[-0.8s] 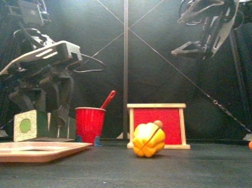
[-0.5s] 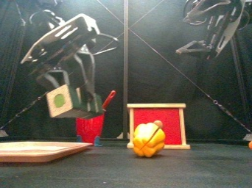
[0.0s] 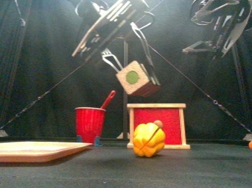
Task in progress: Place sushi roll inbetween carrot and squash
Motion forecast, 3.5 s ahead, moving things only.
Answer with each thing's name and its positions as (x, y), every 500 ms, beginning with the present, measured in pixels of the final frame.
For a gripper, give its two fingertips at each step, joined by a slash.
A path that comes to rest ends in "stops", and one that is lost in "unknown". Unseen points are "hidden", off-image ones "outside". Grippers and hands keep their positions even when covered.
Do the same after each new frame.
toy sushi roll: (138, 79) (183, 102) (193, 120) (202, 138) (206, 145) (206, 145) (208, 145) (211, 146)
left gripper: (128, 82)/(154, 77) (171, 111)/(195, 93) (173, 123)/(204, 102) (176, 134)/(214, 111) (176, 141)/(218, 117) (178, 142)/(220, 116) (191, 145)/(236, 115) (200, 146)/(246, 113)
right gripper: (183, 51)/(191, 20) (189, 50)/(199, 20) (191, 50)/(200, 20) (192, 51)/(202, 21) stops

